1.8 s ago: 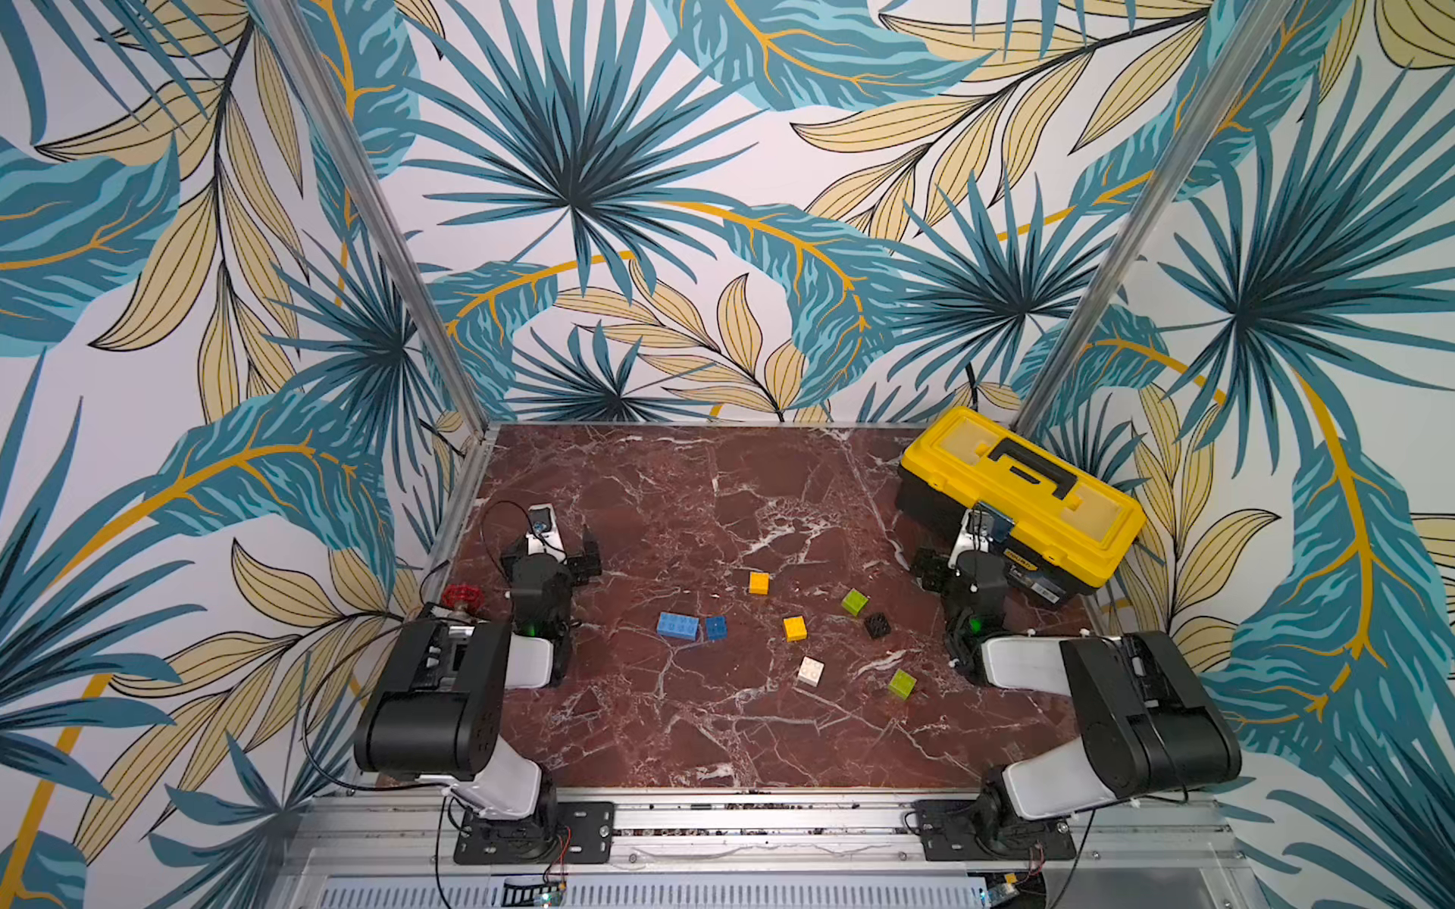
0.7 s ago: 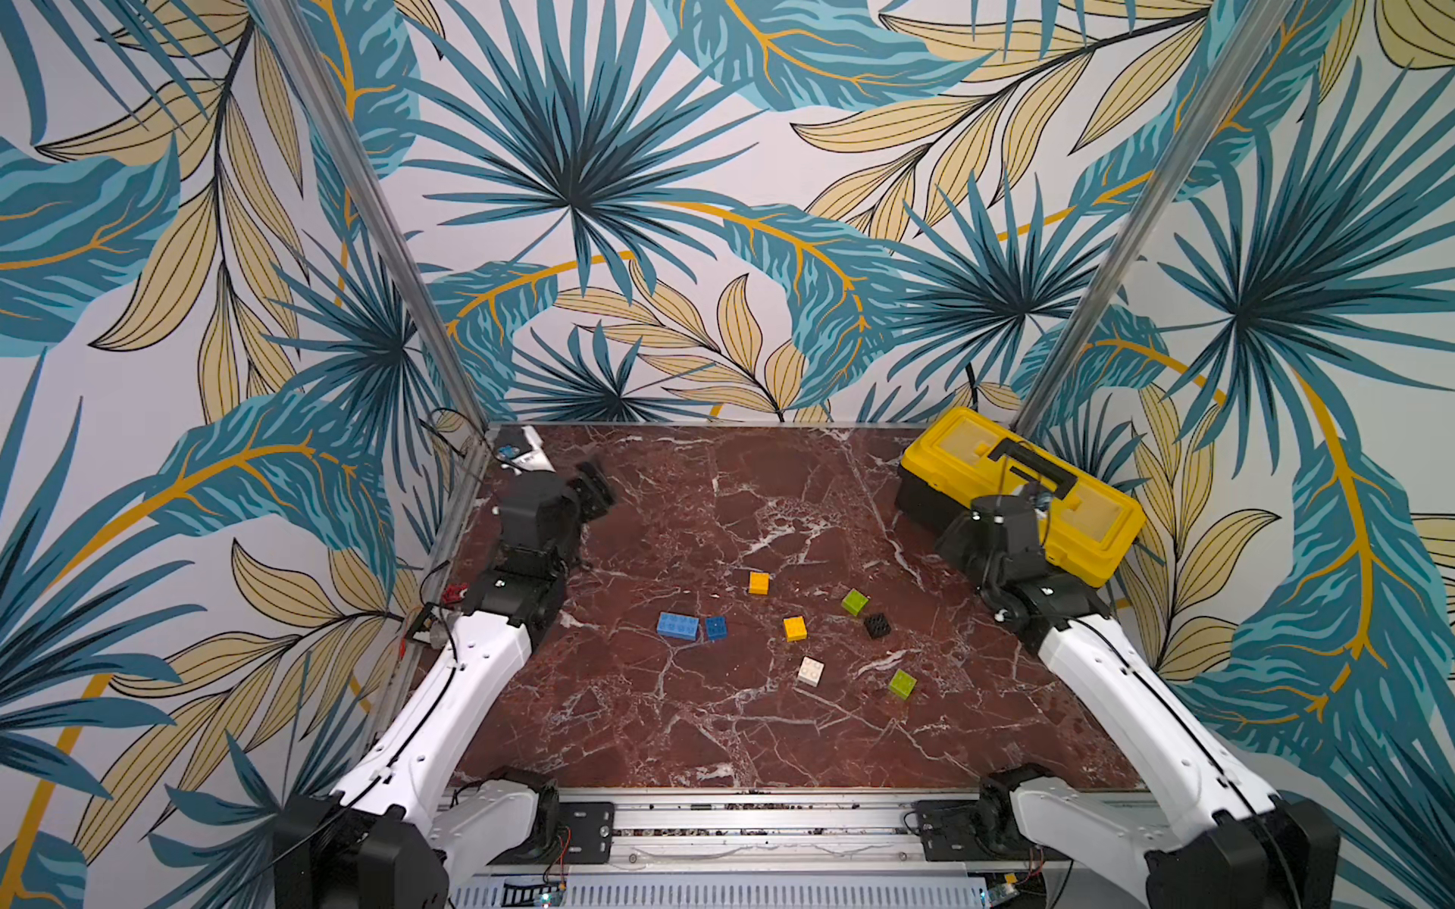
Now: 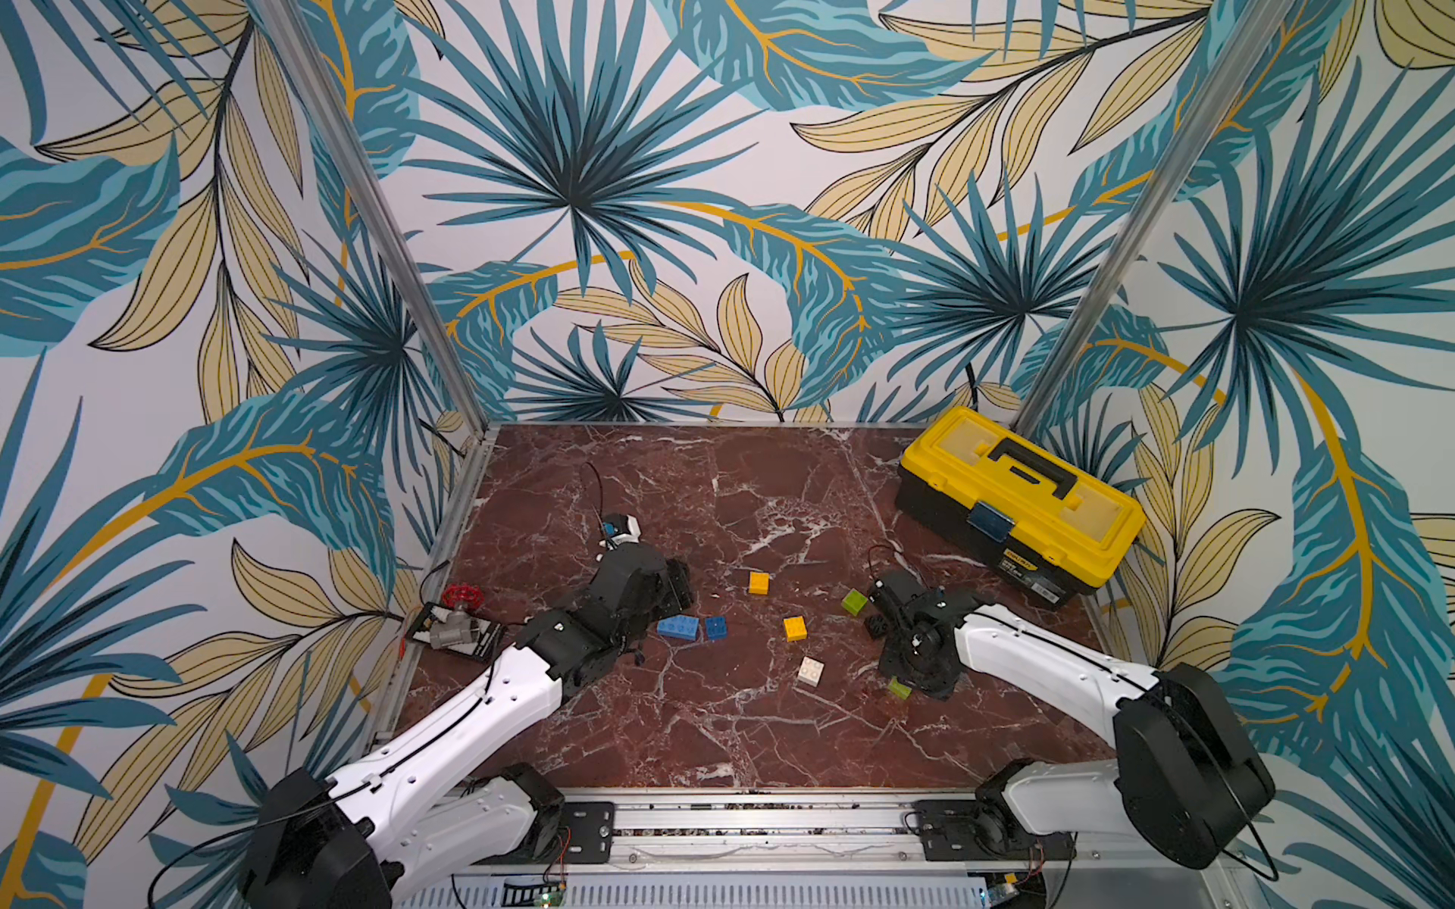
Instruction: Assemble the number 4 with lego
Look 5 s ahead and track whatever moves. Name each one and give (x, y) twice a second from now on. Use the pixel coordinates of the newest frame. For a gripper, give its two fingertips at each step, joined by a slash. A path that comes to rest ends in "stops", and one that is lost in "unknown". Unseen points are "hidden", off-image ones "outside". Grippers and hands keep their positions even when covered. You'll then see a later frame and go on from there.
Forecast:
lime green square brick: (900, 684) hidden hidden hidden hidden hidden hidden hidden (813, 667) (820, 659) (823, 654)
right gripper: (884, 673)/(918, 686) (886, 676)/(917, 690) (868, 654)/(897, 666) (818, 651)/(848, 661) (792, 661)/(821, 672) (793, 665)/(823, 676) (793, 666)/(823, 675) (795, 665)/(824, 672) (798, 663)/(828, 668) (799, 649)/(839, 655) (820, 614)/(869, 621)

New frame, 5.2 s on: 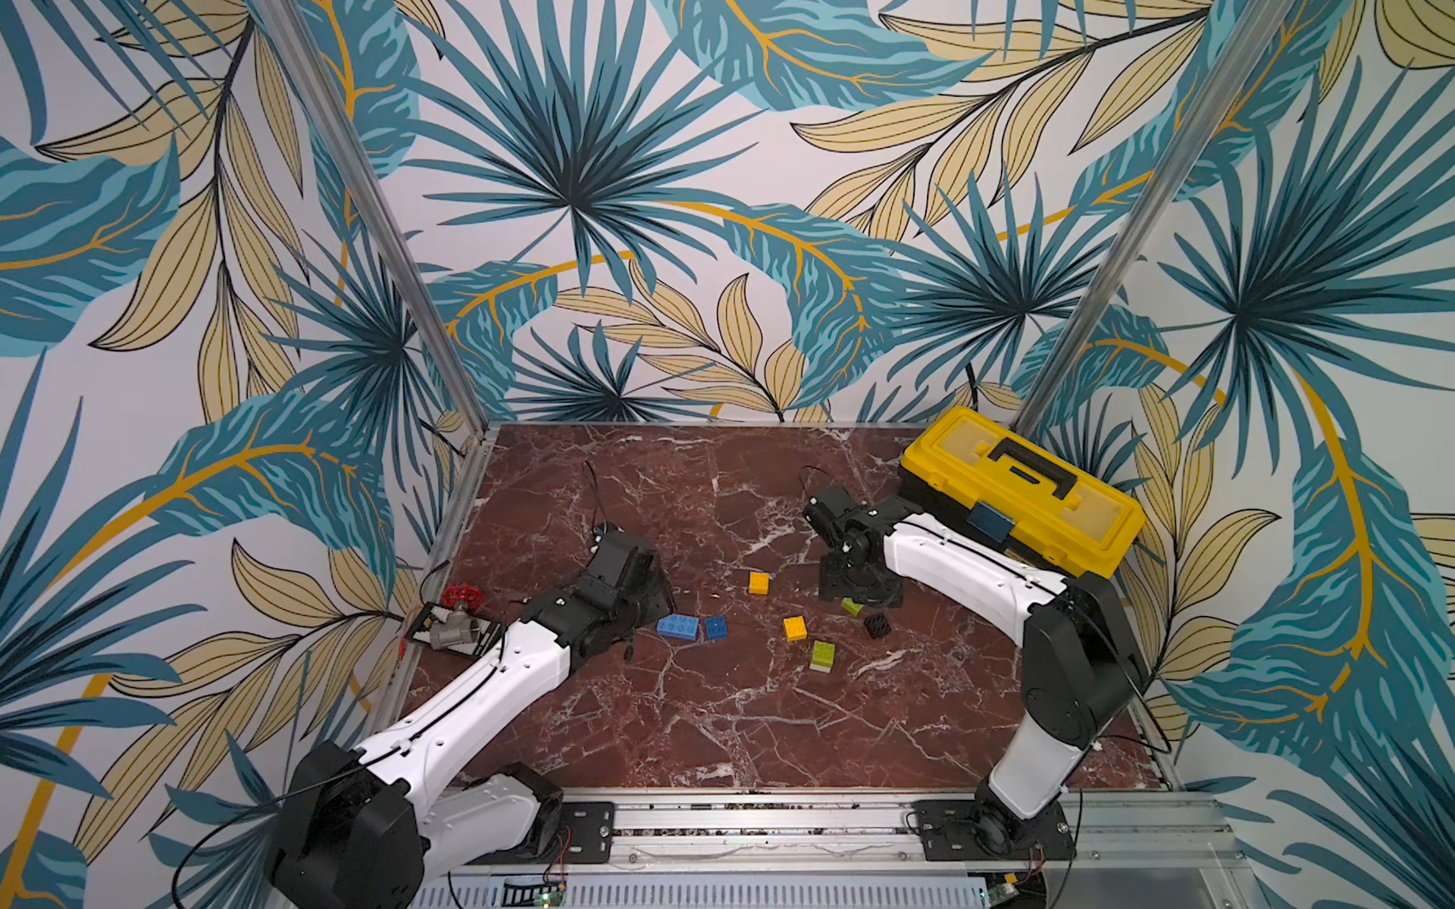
black square brick: (878, 625) (878, 625) (878, 625) (878, 623) (874, 603) (860, 588) (857, 586) (848, 589) stops
right gripper: (837, 595)/(887, 602) (852, 623)/(898, 625) (855, 625)/(893, 627) (858, 623)/(891, 625) (859, 603)/(890, 605) (844, 588)/(876, 590) (841, 586)/(873, 589) (834, 589)/(864, 591) stops

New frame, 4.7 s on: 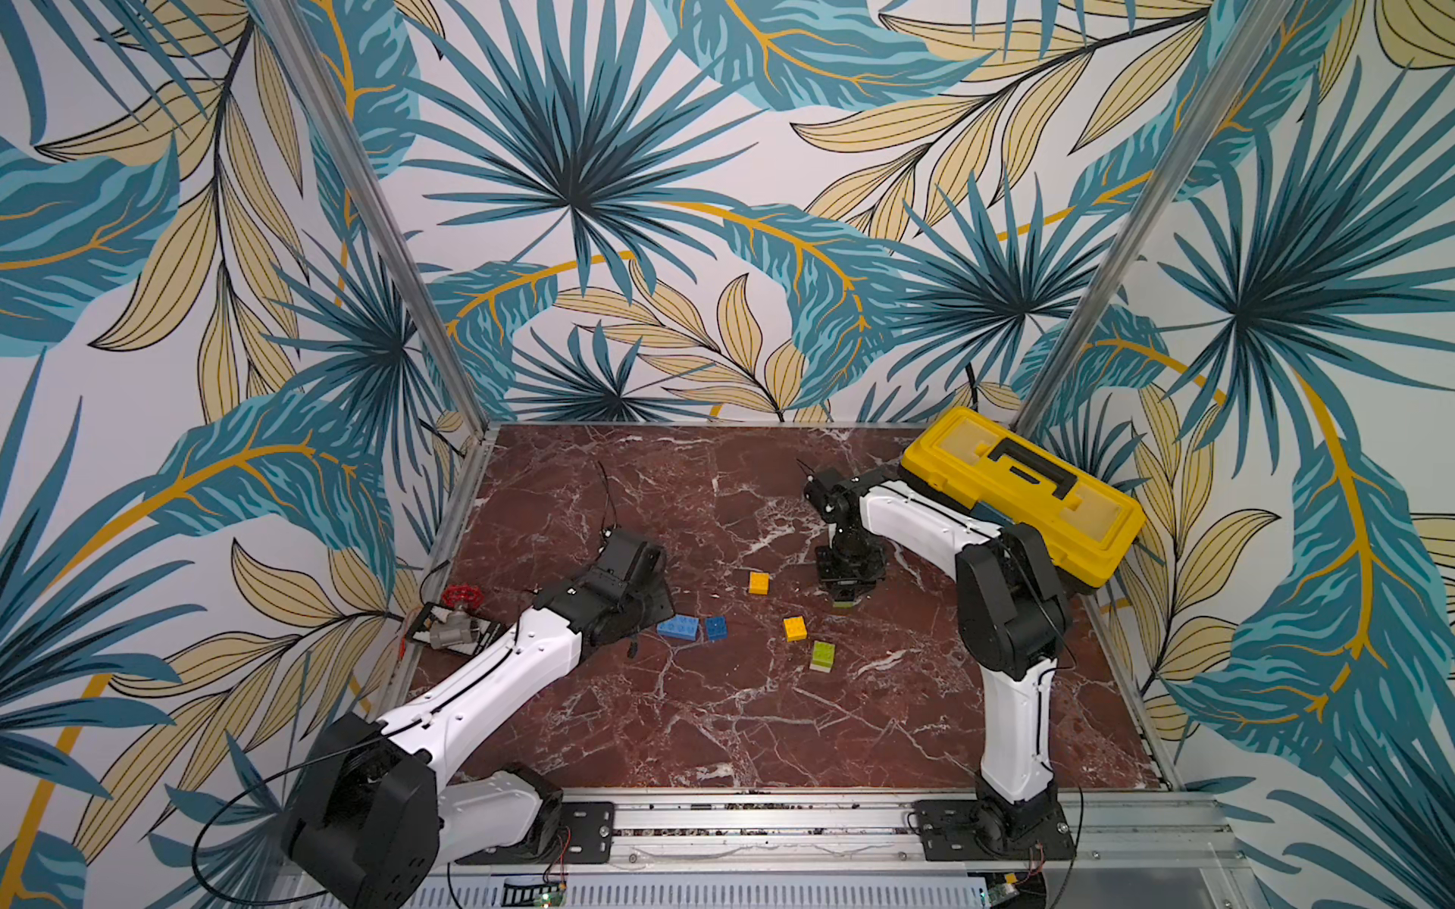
yellow square brick: (793, 627) (793, 627) (793, 627) (793, 627) (793, 627) (793, 627) (793, 627) (771, 582) stops
right gripper: (830, 589)/(859, 591) (830, 590)/(861, 592) (829, 592)/(865, 595) (811, 604)/(854, 604) (778, 623)/(818, 618) (778, 629)/(812, 623) (780, 629)/(809, 623) (756, 582)/(787, 580) (743, 570)/(774, 570) stops

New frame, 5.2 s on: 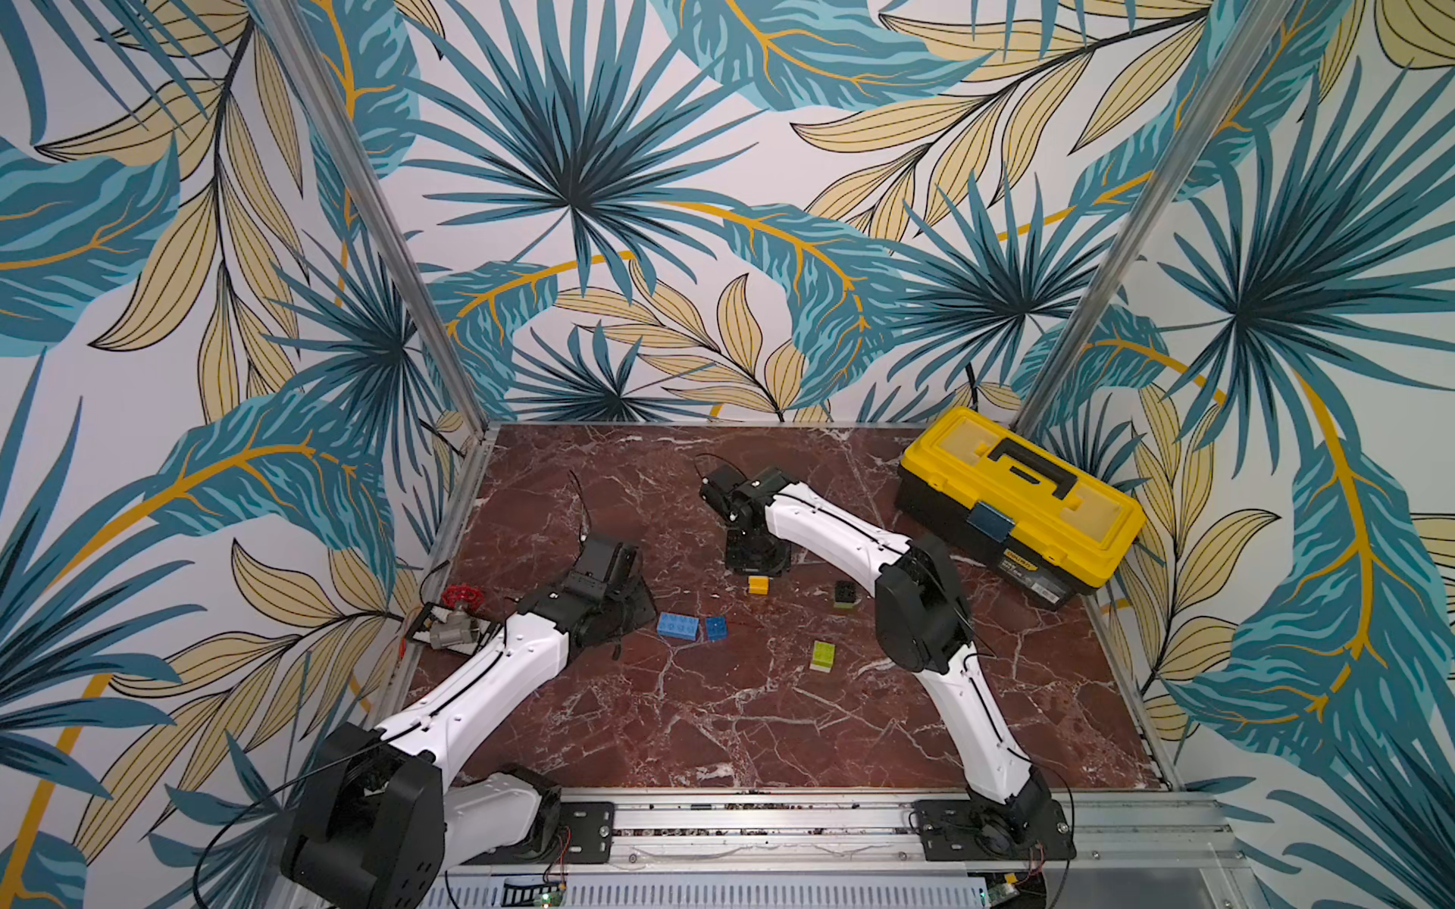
yellow square brick: (759, 584) (759, 584) (759, 582) hidden hidden hidden hidden hidden hidden (743, 634) hidden
yellow square brick: (759, 589) (759, 588) (759, 587) hidden hidden hidden hidden hidden hidden (743, 639) hidden
light blue long brick: (677, 625) (677, 625) (677, 625) (677, 625) (678, 625) (681, 627) (686, 627) (701, 624) stops
left gripper: (632, 589)/(657, 611) (633, 589)/(657, 612) (635, 590)/(659, 613) (640, 593)/(658, 617) (647, 599)/(660, 624) (654, 606)/(663, 629) (662, 610)/(669, 633) (680, 611)/(685, 635) stops
right gripper: (743, 575)/(775, 575) (743, 577)/(775, 577) (743, 576)/(775, 576) (760, 586)/(792, 586) (780, 613)/(812, 613) (781, 620)/(813, 620) (781, 620)/(813, 620) (770, 626)/(802, 626) (743, 642)/(774, 641) (730, 635)/(760, 633) (732, 629)/(762, 627)

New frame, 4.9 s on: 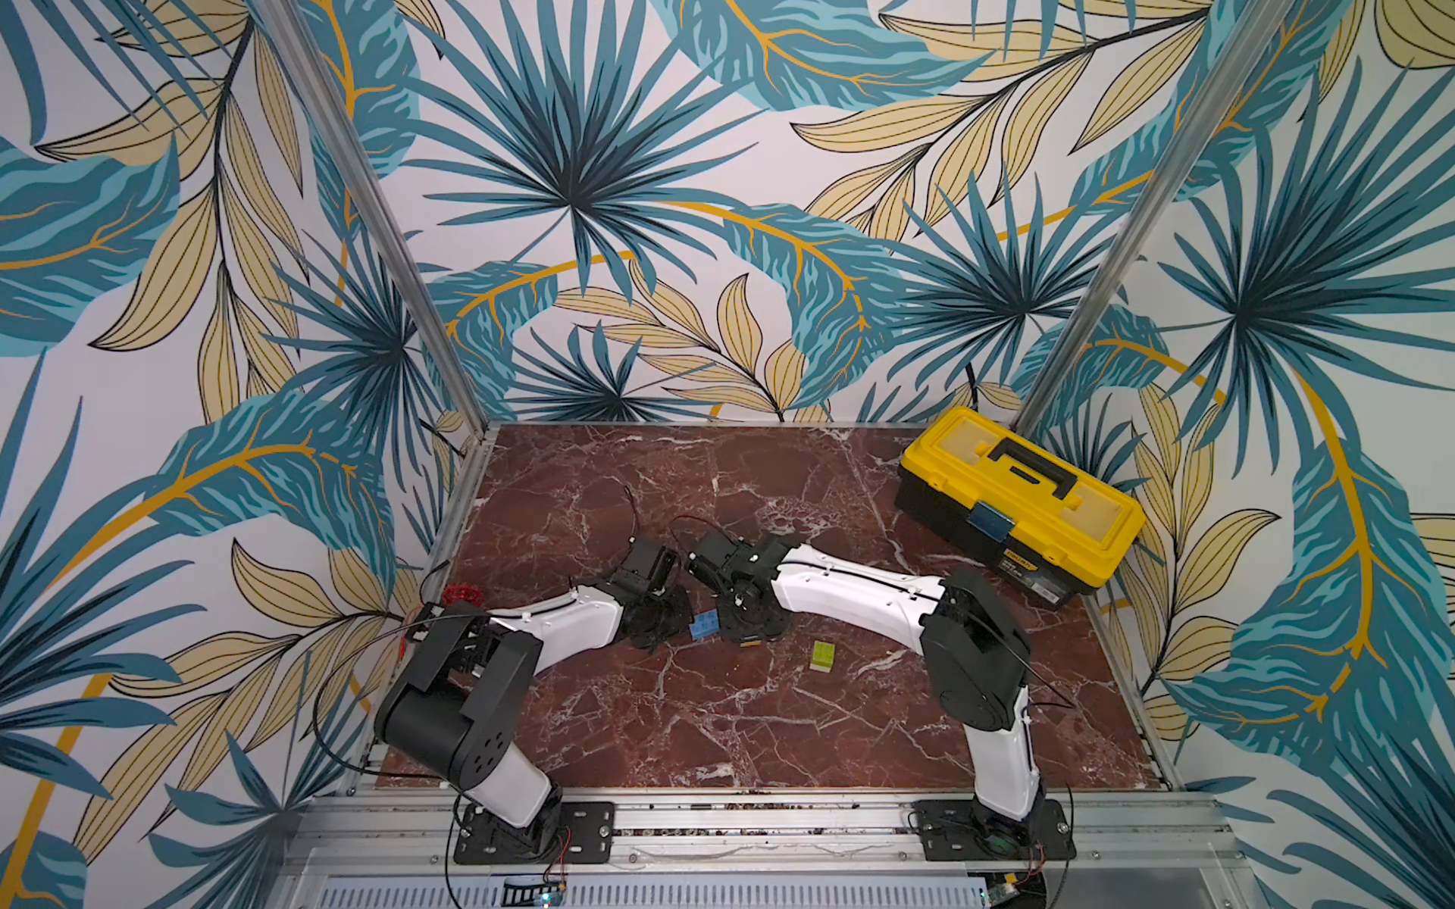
right gripper: (732, 629)/(762, 627) (733, 627)/(764, 624) (728, 619)/(760, 617) (718, 612)/(750, 610) (717, 615)/(749, 613) (716, 616)/(748, 614) (716, 613)/(748, 610) (716, 611)/(748, 609) (714, 611)/(750, 609) (714, 598)/(760, 595) (782, 634)/(830, 634)

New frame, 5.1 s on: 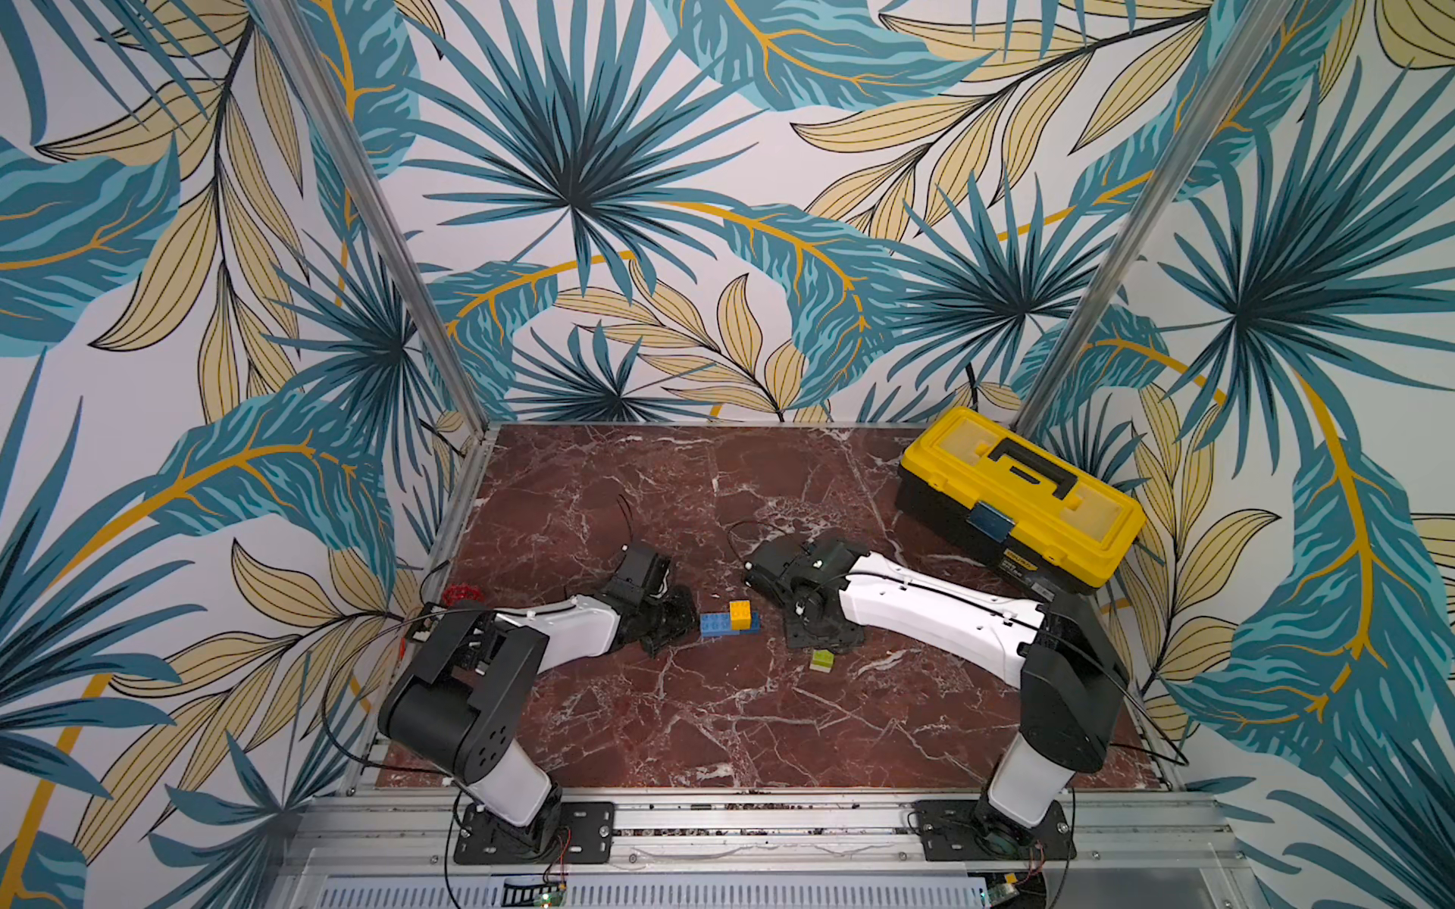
black square brick: hidden hidden hidden (843, 591) (843, 591) hidden hidden hidden hidden (730, 611) (730, 615)
lime green square brick: hidden hidden hidden (843, 598) (843, 598) hidden hidden hidden hidden hidden (730, 620)
right gripper: (798, 643)/(846, 643) (793, 643)/(841, 643) (805, 616)/(852, 616) (823, 584)/(866, 584) (829, 590)/(860, 590) (811, 589)/(841, 589) (785, 587)/(814, 587) (730, 614)/(759, 613) (717, 624)/(747, 622) stops

